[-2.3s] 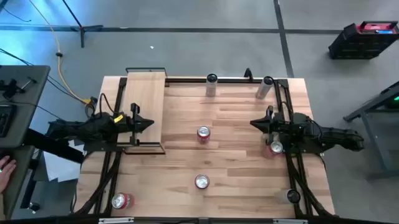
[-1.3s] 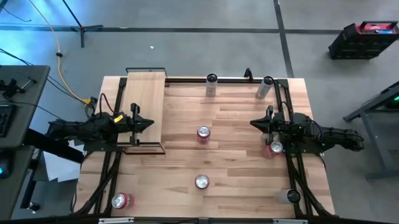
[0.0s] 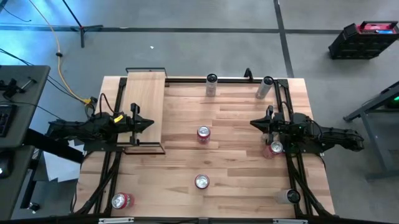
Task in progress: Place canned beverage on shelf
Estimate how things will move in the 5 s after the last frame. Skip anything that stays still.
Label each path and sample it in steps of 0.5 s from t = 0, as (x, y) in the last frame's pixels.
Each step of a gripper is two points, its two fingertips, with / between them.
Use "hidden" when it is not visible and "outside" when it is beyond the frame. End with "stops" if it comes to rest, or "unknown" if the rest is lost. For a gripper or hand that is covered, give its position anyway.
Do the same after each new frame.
robot's left gripper: (154, 123)/(154, 123) (154, 123)/(154, 123) (154, 123)/(154, 123) (154, 123)/(154, 123) (154, 123)/(154, 123) (154, 123)/(154, 123) (154, 123)/(154, 123) (150, 120)/(150, 120) (141, 111)/(141, 116) (159, 115)/(157, 123) (168, 121)/(166, 130)
robot's right gripper: (250, 123)/(250, 122) (250, 123)/(250, 122) (253, 119)/(253, 118) (254, 117)/(254, 117) (244, 114)/(244, 114) (229, 121)/(229, 118) (218, 132)/(218, 118) (216, 135)/(218, 120) (217, 133)/(219, 119) (211, 139)/(212, 126) (205, 140)/(206, 127)

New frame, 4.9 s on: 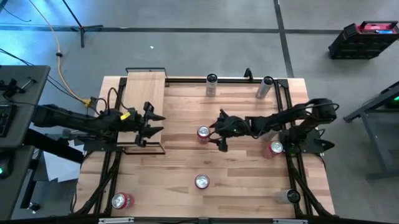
red soda can: (203, 134) (202, 135) (200, 138) (200, 138) (199, 138) (197, 137) (196, 137) (195, 137) (191, 134) (177, 122) (155, 100)
robot's left gripper: (166, 120)/(164, 129) (180, 132)/(178, 141) (181, 131)/(180, 140) (193, 132)/(193, 140) (194, 126)/(194, 138) (195, 124)/(195, 139) (199, 127)/(199, 142) (200, 129)/(200, 143) (197, 129)/(196, 141) (179, 112)/(179, 125) (153, 85)/(155, 98)
robot's right gripper: (208, 141)/(208, 128) (200, 142)/(201, 129) (197, 146)/(198, 132) (198, 145)/(198, 134) (200, 140)/(201, 129) (199, 143)/(199, 130) (197, 143)/(197, 131) (197, 145)/(196, 132) (197, 145)/(197, 130) (208, 132)/(211, 115) (214, 143)/(216, 126)

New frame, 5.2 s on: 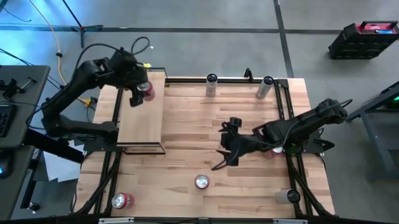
red soda can: (147, 91) (135, 99) (128, 104) (128, 103) (127, 102) (128, 103) (128, 104) stops
robot's left gripper: (146, 81)/(149, 93) (135, 86)/(137, 98) (128, 96)/(130, 108) (129, 95)/(132, 107) (125, 92)/(130, 102) (128, 94)/(132, 104) (127, 95)/(131, 105) (126, 96)/(131, 107) stops
robot's right gripper: (217, 149)/(219, 132) (217, 152)/(219, 135) (214, 155)/(216, 137) (213, 154)/(212, 136) (211, 144)/(210, 126) (211, 144)/(209, 126) (211, 144)/(210, 126) (211, 141)/(210, 124) stops

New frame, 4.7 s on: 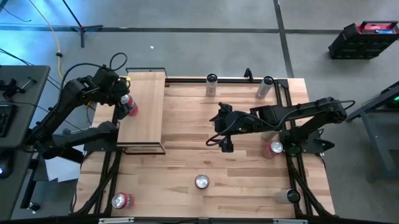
robot's left gripper: (126, 95)/(132, 108) (127, 93)/(133, 106) (127, 89)/(133, 102) (140, 82)/(141, 96) (160, 97)/(151, 114) (176, 117)/(170, 135) (174, 146)/(167, 164) (175, 146)/(171, 164) stops
robot's right gripper: (210, 139)/(210, 122) (210, 139)/(210, 122) (210, 139)/(210, 122) (210, 139)/(209, 122) (211, 149)/(210, 131) (218, 172)/(215, 153) (214, 192)/(212, 173) (208, 196)/(205, 176) (204, 185)/(204, 167) (201, 187)/(205, 170) (196, 186)/(202, 171)

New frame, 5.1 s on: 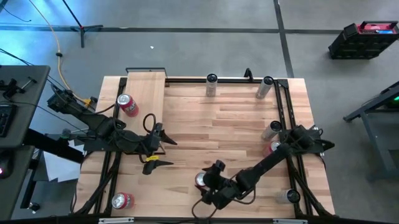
red soda can: (202, 180) (198, 180) (190, 175) (189, 164) (189, 153) (188, 147) (188, 147) (188, 147) hidden hidden hidden
robot's left gripper: (177, 146)/(173, 164) (175, 157)/(167, 175) (166, 174)/(154, 192) (168, 172)/(160, 188) (175, 157)/(169, 173) (176, 155)/(170, 171) (179, 145)/(173, 161) (172, 117)/(167, 134) (188, 120)/(179, 134) (194, 135)/(182, 144) (194, 139)/(181, 145)
robot's right gripper: (196, 185)/(202, 170) (194, 187)/(196, 174) (189, 184)/(184, 172) (193, 168)/(183, 160) (190, 152)/(181, 144) (190, 153)/(180, 143) (197, 150)/(187, 137) (201, 137)/(200, 121) (207, 140)/(213, 126) (210, 148)/(217, 132) (210, 148)/(217, 131)

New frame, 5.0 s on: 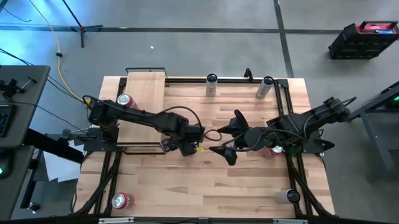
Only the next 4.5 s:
red soda can: hidden hidden hidden hidden hidden (184, 142) (162, 106) (154, 104) (155, 105) (149, 106)
robot's left gripper: (194, 139)/(181, 145) (195, 141)/(181, 147) (195, 142)/(182, 148) (195, 146)/(183, 151) (194, 148)/(183, 154) (186, 136)/(177, 145) (158, 98)/(157, 111) (153, 97)/(153, 109) (153, 98)/(152, 110) (148, 99)/(147, 110)
robot's right gripper: (210, 148)/(217, 131) (210, 148)/(217, 132) (210, 148)/(217, 132) (210, 147)/(217, 131) (210, 146)/(217, 130) (208, 139)/(216, 124) (206, 129)/(215, 115) (205, 122)/(213, 106) (206, 121)/(210, 104) (206, 126)/(210, 109)

